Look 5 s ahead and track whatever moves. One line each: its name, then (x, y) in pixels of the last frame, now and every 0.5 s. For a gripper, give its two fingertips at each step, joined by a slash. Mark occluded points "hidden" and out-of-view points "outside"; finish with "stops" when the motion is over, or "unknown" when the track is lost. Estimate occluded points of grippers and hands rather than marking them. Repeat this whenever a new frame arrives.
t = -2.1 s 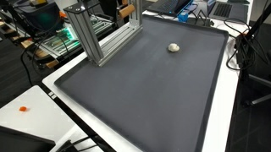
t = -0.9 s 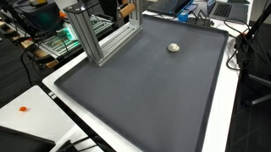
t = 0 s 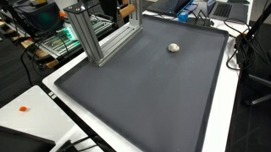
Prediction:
wooden dough roller: (127, 9) (132, 4) (145, 2) (158, 6) (171, 11) (171, 17) (172, 26) (174, 36) (175, 38) (176, 40) (177, 42)
black robot gripper: outside outside outside outside outside outside (170, 6)/(175, 3) (172, 17)/(178, 14) (173, 20)/(179, 16) (174, 22)/(180, 18) (175, 23)/(182, 19)

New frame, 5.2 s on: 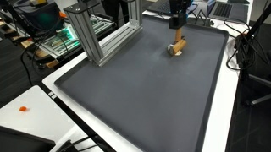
wooden dough roller: (177, 42) (175, 41) (172, 41) (169, 40) (161, 39) (164, 39) (169, 39) (173, 41) stops
black robot gripper: (175, 24)/(182, 20) (173, 24)/(179, 20) (171, 24)/(177, 19) (168, 23)/(174, 19) (161, 24)/(167, 19) (163, 23)/(170, 19) (166, 22)/(174, 18) (169, 23)/(178, 20) stops

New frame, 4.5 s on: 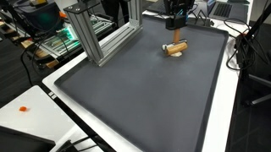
wooden dough roller: (176, 43) (174, 42) (173, 40) (170, 38) (169, 37) (170, 38) (172, 41) (173, 44) stops
black robot gripper: (171, 25)/(182, 22) (169, 24)/(180, 21) (168, 23)/(179, 20) (166, 21)/(176, 18) (166, 20)/(175, 17) (166, 20)/(177, 18) (167, 22)/(179, 21) (168, 24)/(181, 23) (169, 26)/(180, 23) (170, 27)/(180, 23) (173, 26)/(179, 22)

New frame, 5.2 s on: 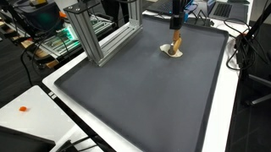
wooden dough roller: (176, 42) (175, 40) (169, 41) (170, 41) (170, 40) (171, 40) (172, 40) (175, 40) (173, 40) (168, 41) (161, 43)
black robot gripper: (175, 25)/(179, 20) (178, 23)/(177, 18) (174, 25)/(169, 21) (175, 25)/(170, 21) (176, 24)/(170, 20) (176, 24)/(170, 20) (177, 24)/(171, 19) (179, 24)/(173, 19) (176, 24)/(171, 20) (171, 25)/(167, 21) (164, 26)/(162, 22)

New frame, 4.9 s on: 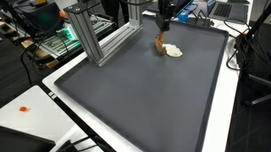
wooden dough roller: (160, 43) (161, 44) (163, 44) (164, 44) (173, 45) (177, 46) (176, 46) (171, 44) (165, 42) (163, 42) (161, 43)
black robot gripper: (164, 26)/(161, 22) (164, 27)/(165, 23) (164, 27)/(166, 23) (164, 27)/(168, 23) (169, 28)/(176, 24) (172, 28)/(180, 24) (170, 27)/(179, 23) (166, 26)/(175, 22) (162, 24)/(170, 21) (160, 25)/(168, 21) (158, 26)/(166, 22)

